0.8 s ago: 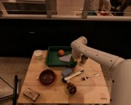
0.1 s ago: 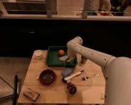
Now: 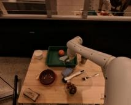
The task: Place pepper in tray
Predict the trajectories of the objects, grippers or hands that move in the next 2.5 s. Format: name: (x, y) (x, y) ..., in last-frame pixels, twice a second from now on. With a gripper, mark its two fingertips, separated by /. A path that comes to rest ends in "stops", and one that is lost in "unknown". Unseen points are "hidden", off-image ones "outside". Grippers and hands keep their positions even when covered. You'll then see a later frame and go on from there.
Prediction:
small green pepper: (66, 61) (64, 60) (63, 60) stops
robot's right gripper: (70, 59)/(70, 58) (68, 58)/(68, 58) (66, 59)/(66, 58) (67, 61)/(66, 56) (67, 64)/(66, 53) (68, 63)/(66, 53)

